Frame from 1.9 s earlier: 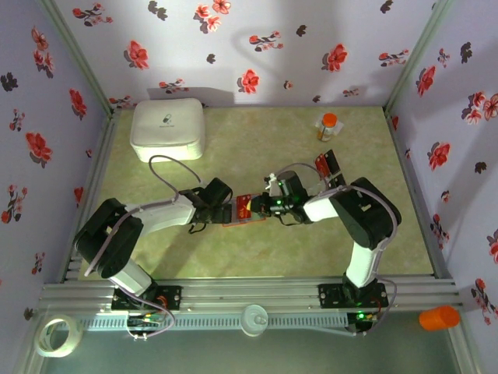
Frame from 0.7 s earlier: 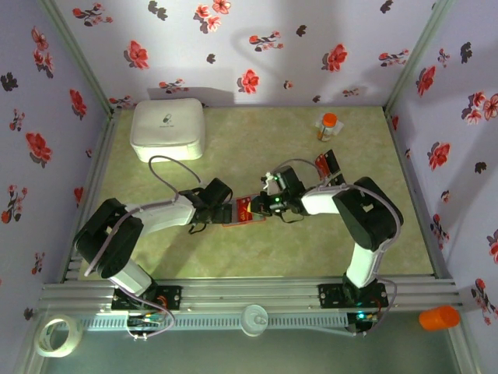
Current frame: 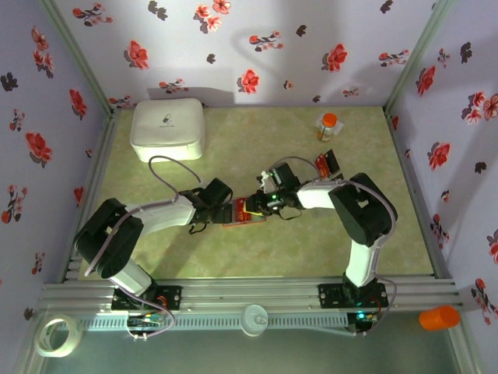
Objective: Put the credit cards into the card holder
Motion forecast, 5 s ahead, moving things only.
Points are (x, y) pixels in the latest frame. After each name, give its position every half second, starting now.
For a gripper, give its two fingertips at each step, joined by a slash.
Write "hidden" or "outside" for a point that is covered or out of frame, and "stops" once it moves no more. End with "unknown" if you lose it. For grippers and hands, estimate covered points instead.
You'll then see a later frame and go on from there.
red credit card: (244, 210) (243, 210) (241, 210) (237, 211) (235, 211) (234, 211) stops
robot's left gripper: (198, 213)/(225, 213) (198, 213)/(225, 213) (198, 213)/(225, 213) (197, 213)/(224, 213) (190, 208)/(217, 206) (188, 213)/(215, 211) stops
robot's right gripper: (245, 210)/(249, 212) (252, 205)/(256, 206) (248, 209)/(249, 209) (239, 211)/(240, 211) (242, 202)/(243, 202) (246, 206)/(246, 206) (242, 207)/(243, 207) (237, 210)/(237, 210) (241, 205)/(242, 205) (243, 209)/(243, 209) (239, 210)/(239, 210)

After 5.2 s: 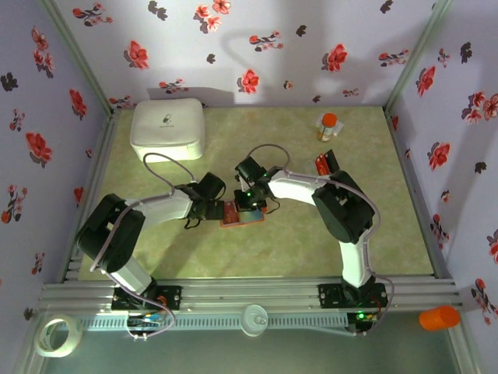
robot's left gripper: (190, 211)/(217, 211) (190, 211)/(216, 211) (179, 199)/(206, 196) (175, 198)/(202, 193) (177, 207)/(204, 203) (179, 207)/(205, 202) (179, 207)/(206, 202) (180, 207)/(206, 202) (186, 206)/(212, 200) (199, 208)/(224, 202) (203, 207)/(228, 201)
robot's right gripper: (239, 210)/(239, 210) (238, 210)/(242, 209) (237, 200)/(243, 200) (241, 205)/(243, 205) (239, 211)/(239, 211) (240, 213)/(240, 213) (236, 215)/(237, 215) (237, 211)/(242, 211) (258, 197)/(270, 197) (263, 203)/(274, 203) (266, 206)/(267, 206)

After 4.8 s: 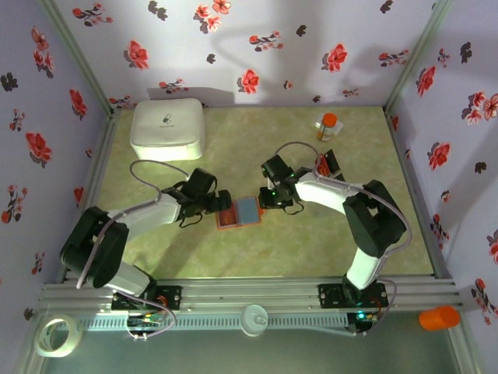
robot's left gripper: (201, 207)/(226, 201) (208, 207)/(232, 200) (209, 206)/(233, 200) (209, 204)/(233, 198) (210, 204)/(234, 198) (212, 205)/(236, 198) (216, 204)/(239, 197) (214, 203)/(238, 196) (214, 204)/(238, 197) (215, 204)/(239, 198) (227, 197)/(248, 188)
robot's right gripper: (263, 204)/(270, 204) (267, 206)/(267, 206) (263, 202)/(266, 202) (252, 210)/(253, 210) stops

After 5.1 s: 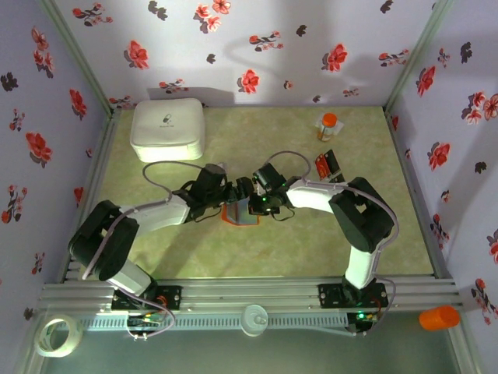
robot's left gripper: (230, 196)/(251, 187) (233, 194)/(253, 185) (235, 196)/(255, 187) (236, 197)/(256, 188) (247, 198)/(267, 190) (245, 203)/(266, 194) (238, 184)/(258, 173) (193, 183)/(213, 170) (193, 202)/(216, 194) (210, 203)/(235, 202) (215, 208)/(240, 208)
robot's right gripper: (251, 211)/(252, 211) (264, 194)/(265, 194) (266, 207)/(274, 209) (267, 210)/(267, 211) (265, 207)/(266, 207) (268, 203)/(274, 205) (266, 199)/(270, 200) (232, 198)/(236, 198) (251, 211)/(254, 211) stops

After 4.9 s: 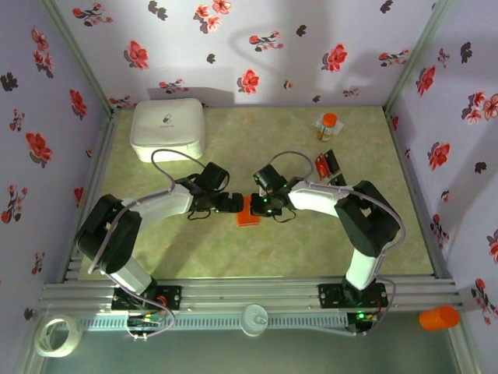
robot's right gripper: (253, 212)/(255, 212) (253, 212)/(255, 212) (259, 202)/(261, 203) (263, 199)/(268, 200) (262, 206)/(269, 207) (261, 204)/(266, 205) (262, 206)/(264, 206) (259, 205)/(260, 205) (254, 207)/(255, 207) stops

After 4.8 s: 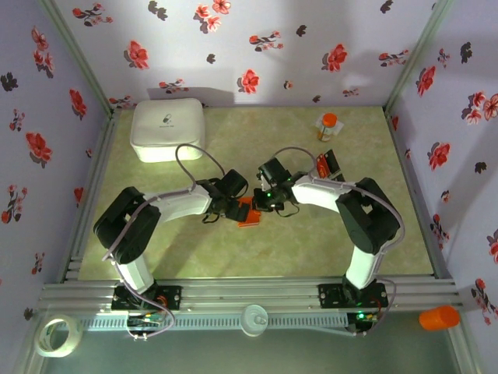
robot's left gripper: (216, 206)/(241, 213) (216, 206)/(241, 213) (216, 206)/(241, 213) (216, 206)/(241, 213) (214, 205)/(239, 213) (209, 204)/(235, 212) (195, 176)/(224, 179) (148, 168)/(177, 163) (119, 177)/(148, 167) (119, 179)/(147, 171) (125, 179)/(153, 173)
robot's right gripper: (255, 208)/(255, 208) (254, 209)/(255, 209) (254, 210)/(254, 210) (253, 210)/(253, 210) (252, 211)/(253, 211) (250, 213)/(260, 214) (280, 179)/(304, 186) (347, 152)/(374, 168) (381, 170)/(403, 188) (373, 174)/(395, 190) (348, 167)/(373, 177)

